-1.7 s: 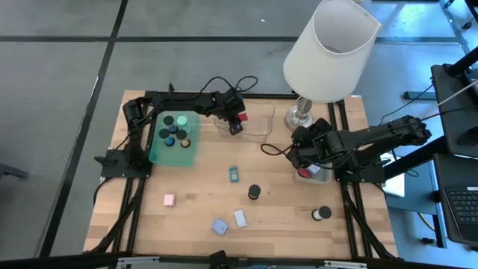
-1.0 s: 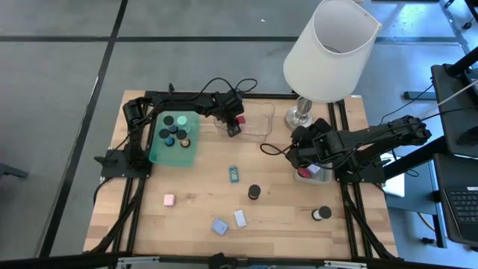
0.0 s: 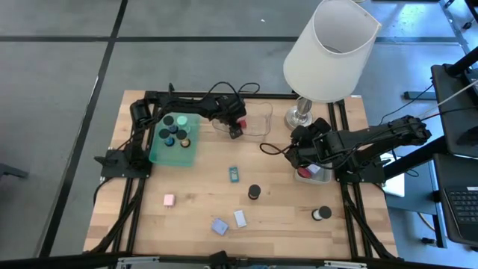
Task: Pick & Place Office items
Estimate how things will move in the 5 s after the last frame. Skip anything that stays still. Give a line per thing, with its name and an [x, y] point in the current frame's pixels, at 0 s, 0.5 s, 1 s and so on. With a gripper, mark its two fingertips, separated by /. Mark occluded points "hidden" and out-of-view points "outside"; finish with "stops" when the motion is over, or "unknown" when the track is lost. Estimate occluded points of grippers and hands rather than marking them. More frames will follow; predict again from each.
teal eraser: [234, 174] [234, 174] [234, 174] hidden hidden hidden hidden [238, 157] [244, 120] [243, 121] [239, 123]
robot's left gripper: [237, 118]/[240, 126] [238, 132]/[237, 140] [236, 165]/[230, 172] [238, 176]/[230, 181] [239, 177]/[231, 181] [237, 177]/[229, 181] [236, 177]/[230, 180] [237, 162]/[231, 167] [247, 111]/[247, 119] [242, 120]/[242, 126] [238, 120]/[239, 127]

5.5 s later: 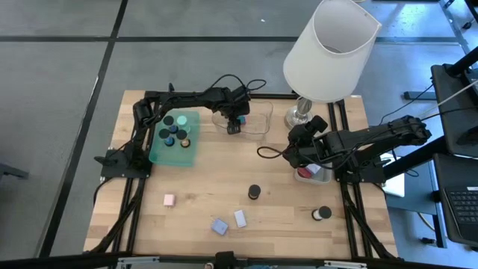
red paint bottle with black cap: [254, 192] [254, 192] [254, 192] [254, 192] [254, 192] [254, 192] [254, 192] [254, 192] [249, 188] [240, 183] [223, 174]
robot's left gripper: [237, 115]/[238, 123] [239, 127]/[240, 134] [224, 141]/[225, 148] [214, 164]/[215, 172] [231, 173]/[230, 186] [235, 173]/[234, 189] [235, 172]/[234, 187] [231, 171]/[231, 186] [231, 169]/[232, 185] [211, 151]/[217, 164] [198, 140]/[206, 152]
robot's right gripper: [289, 137]/[298, 126] [289, 138]/[299, 127] [290, 141]/[299, 131] [273, 151]/[281, 139] [266, 166]/[271, 153] [266, 186]/[267, 172] [258, 197]/[257, 182] [253, 200]/[251, 181] [252, 195]/[252, 183] [240, 184]/[240, 174] [221, 174]/[222, 163]

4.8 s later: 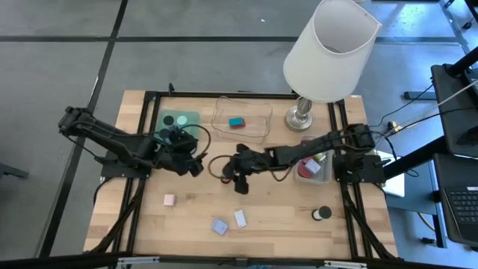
red paint bottle with black cap: [227, 175] [217, 173] [217, 173] [217, 173] [217, 173] [217, 173] [217, 173] [217, 173] [217, 173] [219, 166] [195, 148]
robot's left gripper: [199, 141]/[207, 153] [197, 140]/[206, 152] [197, 140]/[205, 152] [197, 142]/[205, 155] [206, 161]/[209, 176] [213, 159]/[216, 173] [221, 163]/[223, 178] [221, 160]/[224, 174] [219, 163]/[222, 177] [222, 162]/[225, 171] [194, 134]/[200, 141]
robot's right gripper: [225, 177]/[226, 167] [214, 175]/[215, 165] [214, 179]/[215, 165] [221, 178]/[223, 160] [244, 162]/[247, 145] [269, 153]/[276, 137] [275, 152]/[284, 138] stops

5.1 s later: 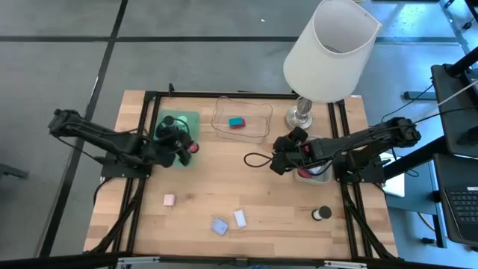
robot's left gripper: [188, 134]/[195, 141] [168, 136]/[176, 142] [166, 138]/[175, 142] [165, 139]/[175, 144] [165, 137]/[176, 143] [169, 126]/[180, 133] [188, 126]/[197, 134] [208, 131]/[215, 142] [214, 136]/[220, 147] stops
robot's right gripper: [273, 152]/[282, 138] [273, 152]/[282, 138] [272, 152]/[282, 138] [273, 152]/[282, 138] [273, 152]/[282, 138] [272, 153]/[281, 140] [267, 179]/[272, 163] [292, 209]/[299, 195] [310, 207]/[323, 196] [318, 216]/[331, 206] [317, 218]/[330, 209]

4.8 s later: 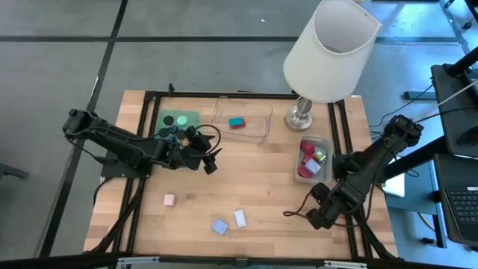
white paint bottle with black cap: hidden hidden hidden [280, 186] [252, 166] [242, 162] stops
robot's left gripper: [215, 137]/[222, 148] [215, 137]/[222, 148] [215, 136]/[221, 147] [213, 137]/[220, 148] [210, 140]/[215, 153] [207, 142]/[212, 155] [206, 142]/[211, 155] [206, 142]/[211, 155] [213, 149]/[217, 162] [234, 150]/[238, 163] [243, 153]/[246, 166]
robot's right gripper: [318, 219]/[331, 209] [320, 218]/[330, 211] [315, 216]/[324, 209] [285, 191]/[292, 182] [259, 173]/[262, 162] [249, 166]/[251, 156] [247, 166]/[250, 155] [247, 163]/[251, 148] [268, 158]/[272, 140] [286, 163]/[292, 148] [296, 162]/[303, 148]

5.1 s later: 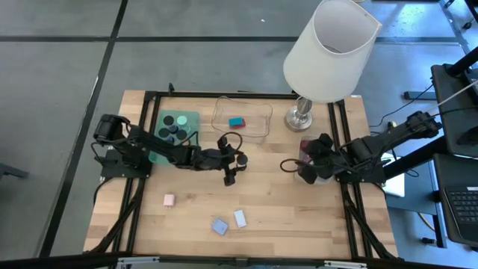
white paint bottle with black cap: [242, 162] [242, 162] [242, 162] [242, 162] [242, 162] [242, 162] [242, 159] [232, 148] [198, 145] [182, 152] [182, 152]
robot's left gripper: [244, 154]/[246, 166] [244, 151]/[247, 163] [244, 150]/[247, 162] [244, 153]/[247, 165] [244, 150]/[247, 165] [243, 150]/[247, 165] [244, 155]/[247, 165] [236, 138]/[241, 147] [195, 137]/[202, 144] [179, 141]/[188, 145] [179, 142]/[187, 145]
robot's right gripper: [296, 163]/[303, 149] [295, 164]/[303, 152] [296, 171]/[303, 159] stops

